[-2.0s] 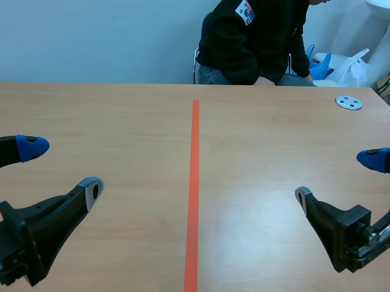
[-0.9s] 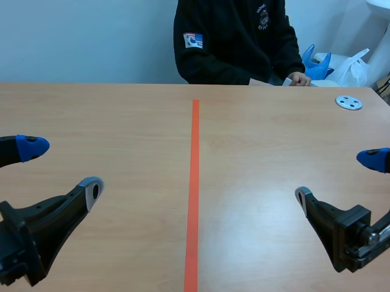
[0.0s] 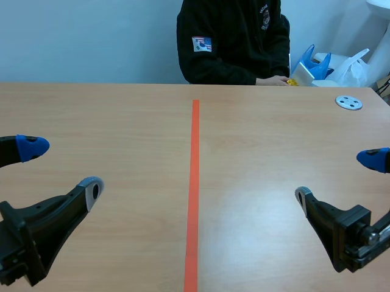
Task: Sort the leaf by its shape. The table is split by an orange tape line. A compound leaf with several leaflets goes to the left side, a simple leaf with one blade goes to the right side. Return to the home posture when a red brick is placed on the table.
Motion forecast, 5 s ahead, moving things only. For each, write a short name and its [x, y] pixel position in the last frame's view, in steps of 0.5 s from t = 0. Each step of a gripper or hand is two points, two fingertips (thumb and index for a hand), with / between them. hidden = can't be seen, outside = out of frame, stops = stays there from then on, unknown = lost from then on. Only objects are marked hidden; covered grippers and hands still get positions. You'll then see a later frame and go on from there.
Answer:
white card with ginkgo leaf: [300, 78] [254, 86] [232, 122] [211, 158] [193, 186] [193, 186] [193, 186] [193, 187] [194, 189] [186, 170] [161, 149]
hand on the left: [288, 79]/[289, 85] [242, 89]/[244, 111] [245, 88]/[245, 104] [248, 88]/[246, 98] [250, 88]/[247, 93] [252, 88]/[249, 94] outside outside outside outside outside
hand on the right: [286, 81]/[291, 86] [268, 84]/[273, 86] [268, 85]/[272, 87] [267, 85]/[272, 88] [268, 86]/[272, 90] [272, 86]/[276, 90] [273, 87]/[277, 91] [273, 87]/[277, 91] [275, 86]/[280, 90] stops
robot's left gripper: [42, 146]/[90, 177] [42, 146]/[90, 177] [42, 146]/[90, 177] [43, 150]/[91, 181] [59, 170]/[102, 206] [101, 184]/[135, 213] [145, 178]/[177, 205] [179, 172]/[210, 200] [188, 179]/[191, 182] [191, 178]/[192, 178] [160, 141]/[161, 141]

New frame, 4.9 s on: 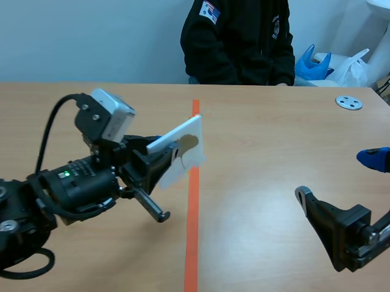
white card with ginkgo leaf: [177, 151] [97, 142] [35, 150] [38, 155] [41, 161] [43, 164] stops
white card with oval leaflet sprig: hidden hidden hidden hidden hidden hidden [307, 89] [295, 82] [281, 71] [260, 90] [189, 172]
hand on the left: outside outside outside outside outside [252, 86]/[249, 91] [240, 87]/[237, 92] [276, 78]/[274, 86] [282, 76]/[280, 84] [259, 96]/[251, 104] [206, 172]/[171, 175]
hand on the right: [276, 86]/[281, 90] outside outside outside outside [302, 88]/[310, 88] [301, 86]/[308, 87] [297, 77]/[297, 83] [285, 65]/[283, 71] outside outside
robot's left gripper: [173, 145]/[174, 145] [93, 119]/[93, 119] [21, 142]/[21, 142] [14, 137]/[14, 137] [24, 153]/[35, 153] [13, 122]/[59, 126] [57, 119]/[108, 139] [69, 162]/[122, 194] [69, 157]/[122, 190] [68, 151]/[122, 183] [68, 158]/[121, 190]

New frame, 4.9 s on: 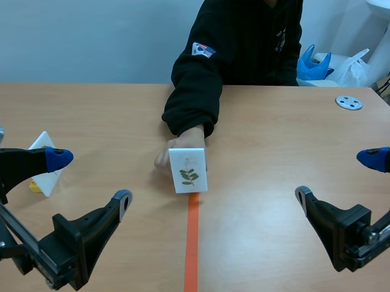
white card with oval leaflet sprig: [188, 170] [190, 179] [190, 179] [190, 179] [190, 179] [190, 179] [187, 180] [205, 171] [252, 144] [299, 118] [345, 123]
hand on the left: [205, 169]/[171, 172] [210, 185]/[171, 189] [235, 140]/[213, 145] [261, 96]/[254, 101] [268, 87]/[264, 92] [269, 87]/[264, 92] [269, 87]/[265, 92] stops
robot's right gripper: [302, 194]/[358, 162] [302, 194]/[358, 162] [297, 177]/[347, 140] [263, 184]/[300, 155] [201, 187]/[234, 157] [162, 205]/[195, 173] [177, 192]/[193, 177] [184, 185]/[187, 183] [198, 161]/[199, 159] [285, 118]/[287, 117] [358, 125]/[361, 125]

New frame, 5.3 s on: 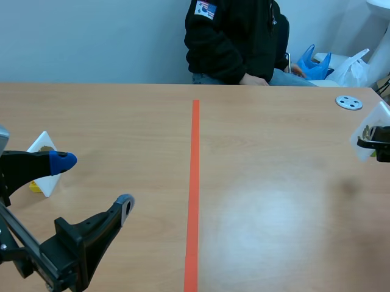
white card with oval leaflet sprig: [373, 131] [358, 152] [350, 159] stops
white card with fern leaf: hidden [344, 66] hidden hidden hidden hidden hidden hidden hidden hidden [186, 220]
hand on the left: [268, 84]/[265, 89] [266, 85]/[263, 89] [264, 84]/[261, 88] outside outside outside outside [308, 86]/[305, 91] [273, 136]/[254, 143] [238, 187]/[204, 195] [212, 212]/[170, 222]
hand on the right: [293, 74]/[304, 77] [327, 55]/[342, 60] outside outside outside outside outside [314, 84]/[325, 86] outside outside outside
robot's right gripper: [373, 132]/[375, 132] [357, 152]/[360, 152] [343, 154]/[363, 155] [328, 145]/[371, 148] [346, 140]/outside [306, 170]/[358, 149] [291, 194]/[345, 165] stops

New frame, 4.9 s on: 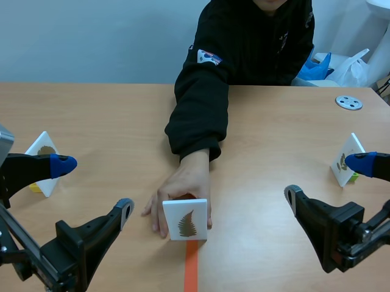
white card with fern leaf: [186, 220] [186, 220] [186, 220] [186, 220] [186, 220] [186, 220] [184, 220] [210, 195] [281, 164] [345, 158] [360, 168]
hand on the left: [210, 227]/[164, 237] [219, 152]/[196, 161] [249, 95]/[242, 100] [261, 87]/[256, 92] [258, 88]/[253, 92] [258, 88]/[253, 92] [258, 88]/[253, 92] [258, 88]/[254, 92] [262, 87]/[258, 92] [266, 87]/[262, 92] [266, 87]/[262, 92]
hand on the right: outside outside [258, 85]/[263, 88] outside outside [273, 86]/[278, 90] [273, 86]/[278, 90] [282, 44]/[287, 50] [309, 47]/[309, 55] [310, 80]/[313, 84] [309, 82]/[316, 84]
robot's right gripper: [291, 194]/[345, 166] [290, 195]/[344, 166] [277, 198]/[319, 164] [226, 227]/[258, 184] [180, 245]/[209, 202] [177, 243]/[194, 216] [186, 230]/[188, 227] [199, 196]/[201, 194] [276, 171]/[278, 169] [349, 157]/[352, 156] [360, 176]/[362, 176]

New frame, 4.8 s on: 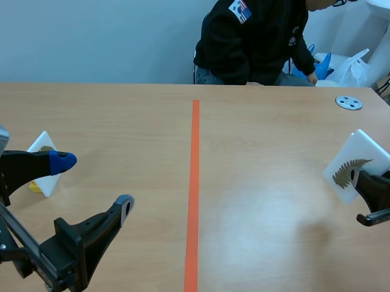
white card with fern leaf: [357, 167] [365, 171] [370, 175] [363, 183] [360, 184] [357, 183] stops
hand on the left: [266, 87]/[262, 92] [267, 87]/[262, 92] [265, 87]/[260, 92] [255, 86]/[251, 91] outside outside outside outside outside outside outside
hand on the right: [310, 83]/[314, 85] [309, 80]/[319, 82] [310, 80]/[324, 81] [320, 87]/[335, 86] outside outside outside outside outside outside outside
robot's left gripper: [70, 161]/[122, 194] [70, 161]/[122, 194] [70, 161]/[122, 194] [70, 161]/[122, 194] [70, 161]/[122, 194] [70, 161]/[122, 194] [70, 161]/[122, 194] [68, 163]/[119, 199] [68, 167]/[117, 204] stops
robot's right gripper: [351, 172]/[354, 172] [363, 174]/[366, 174] [359, 183]/[361, 183] [360, 186]/[364, 186] [340, 175]/outside [369, 152]/outside [329, 159]/[385, 134] [289, 193]/[341, 162] [275, 204]/[326, 173] [275, 196]/[326, 167] [275, 196]/[326, 166]

